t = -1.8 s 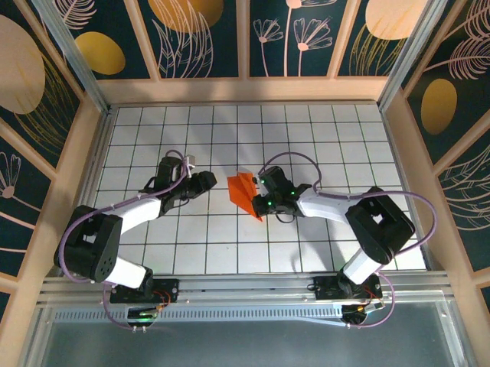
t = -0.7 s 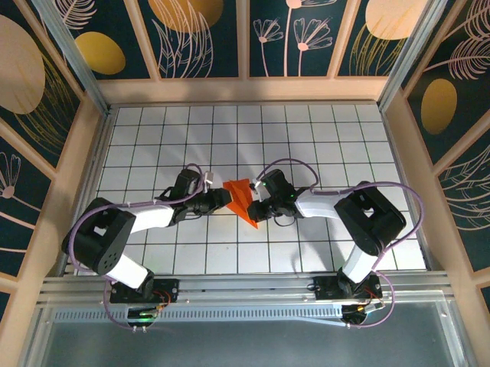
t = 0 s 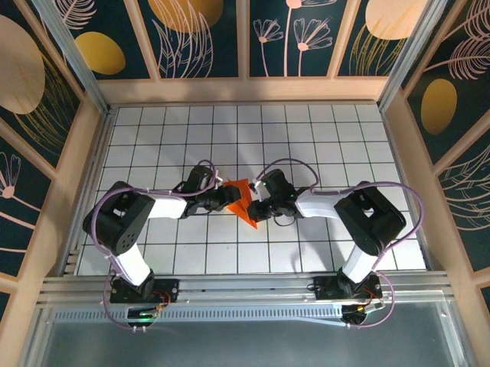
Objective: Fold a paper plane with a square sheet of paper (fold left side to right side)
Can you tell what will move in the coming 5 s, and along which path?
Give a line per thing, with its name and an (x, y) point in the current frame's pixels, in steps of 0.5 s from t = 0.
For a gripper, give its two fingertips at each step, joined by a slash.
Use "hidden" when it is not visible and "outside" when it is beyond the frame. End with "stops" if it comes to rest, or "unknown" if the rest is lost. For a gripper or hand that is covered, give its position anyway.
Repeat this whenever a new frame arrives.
robot's right gripper: (248, 214)/(249, 214) (249, 215)/(249, 215) (246, 214)/(251, 212) (247, 203)/(254, 202) (246, 204)/(250, 204) (248, 204)/(249, 204) (250, 204)/(251, 204) stops

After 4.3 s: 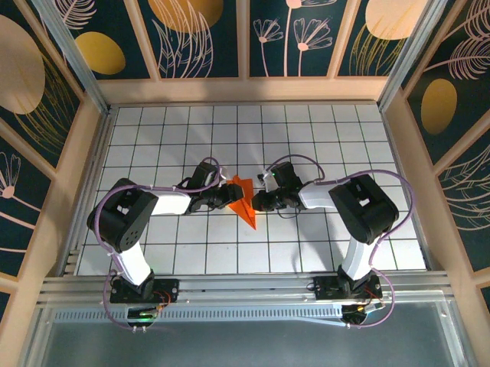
robot's left gripper: (234, 199)/(242, 195) (233, 198)/(241, 194) (244, 193)/(244, 193) stops
robot's right gripper: (252, 206)/(252, 206) (252, 206)/(252, 206) (252, 206)/(252, 206) (252, 206)/(252, 206) (252, 206)/(252, 206) (249, 201)/(256, 201) (252, 200)/(253, 200) (246, 217)/(246, 217) (249, 220)/(249, 220) (251, 222)/(251, 222) (252, 223)/(252, 223)

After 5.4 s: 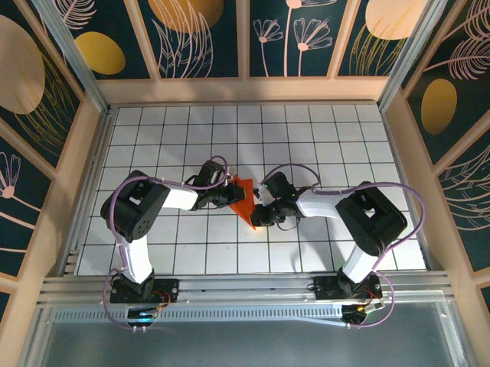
robot's right gripper: (252, 224)/(252, 224) (254, 225)/(254, 225) (251, 223)/(252, 223) (253, 226)/(253, 226) (254, 228)/(254, 228) (256, 231)/(256, 231) (252, 217)/(252, 217) (247, 213)/(247, 213) (249, 214)/(249, 214) stops

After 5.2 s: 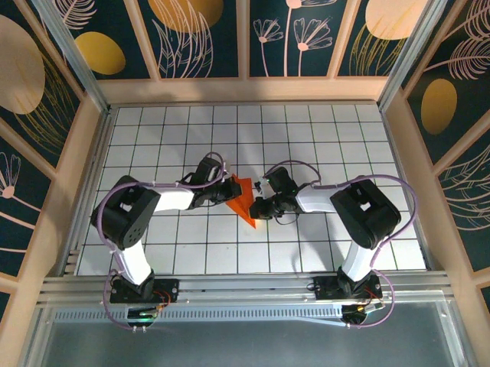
robot's left gripper: (241, 192)/(241, 192) (247, 202)/(247, 202) (247, 202)/(247, 202) (247, 199)/(247, 198) (241, 186)/(241, 186) (237, 174)/(237, 174) (229, 162)/(229, 162) (222, 175)/(223, 175) (245, 186)/(246, 186) stops
robot's right gripper: (251, 216)/(251, 216) (251, 216)/(251, 216) (250, 215)/(250, 215) (250, 213)/(250, 213) (249, 211)/(249, 211) (248, 209)/(249, 209) (248, 208)/(248, 208) (252, 208)/(252, 208) (252, 208)/(252, 208) (250, 205)/(250, 205) (247, 203)/(247, 203)

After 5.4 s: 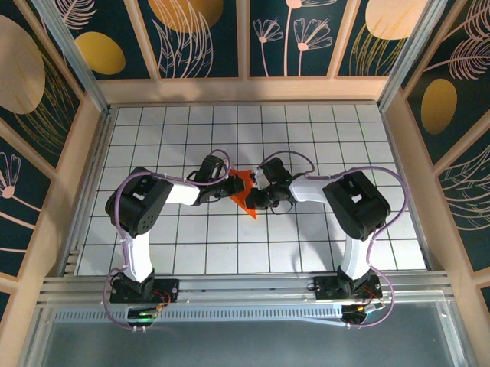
folded orange paper: (243, 190) (243, 190) (243, 190) (243, 190) (243, 190) (243, 190) (243, 190) (243, 190) (240, 190) (238, 186) (239, 171)
robot's left gripper: (242, 186)/(243, 186) (242, 186)/(242, 186) (242, 186)/(242, 186) (242, 186)/(242, 186) (242, 186)/(242, 186) (242, 186)/(242, 186) (242, 186)/(242, 186) (241, 186)/(244, 185) (224, 172)/(232, 170) (207, 180)/(220, 175) (198, 178)/(213, 170)
robot's right gripper: (246, 207)/(246, 207) (247, 208)/(247, 208) (251, 211)/(251, 211) (253, 212)/(253, 212) (251, 212)/(251, 212) (253, 217)/(253, 217) (255, 220)/(256, 220) (261, 209)/(265, 209) (250, 197)/(258, 197) (249, 195)/(249, 195) (250, 179)/(250, 179)

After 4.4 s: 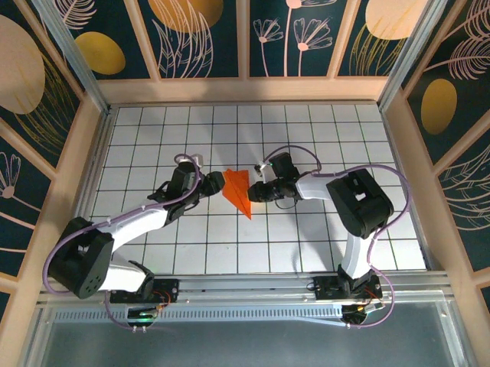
folded orange paper: (237, 190) (240, 175) (238, 160) (230, 167) (230, 167) (230, 166) (234, 165) (235, 165) (243, 156) (256, 175) (261, 180)
robot's left gripper: (210, 181)/(221, 177) (201, 177)/(216, 171) (209, 175)/(216, 169) (223, 168)/(225, 165) (226, 167)/(227, 166) (226, 166)/(226, 166) (231, 165)/(231, 165) (235, 166)/(235, 165) (212, 163)/(220, 160) (175, 176)/(189, 169) (187, 183)/(201, 177)
robot's right gripper: (248, 197)/(251, 197) (248, 182)/(248, 182) (248, 171)/(248, 171) (242, 178)/(242, 178) (241, 179)/(241, 179) (242, 177)/(244, 175) (244, 184)/(251, 181) (244, 176)/(245, 176) (248, 167)/(249, 167) (264, 185)/(265, 184) (256, 178)/(274, 173)

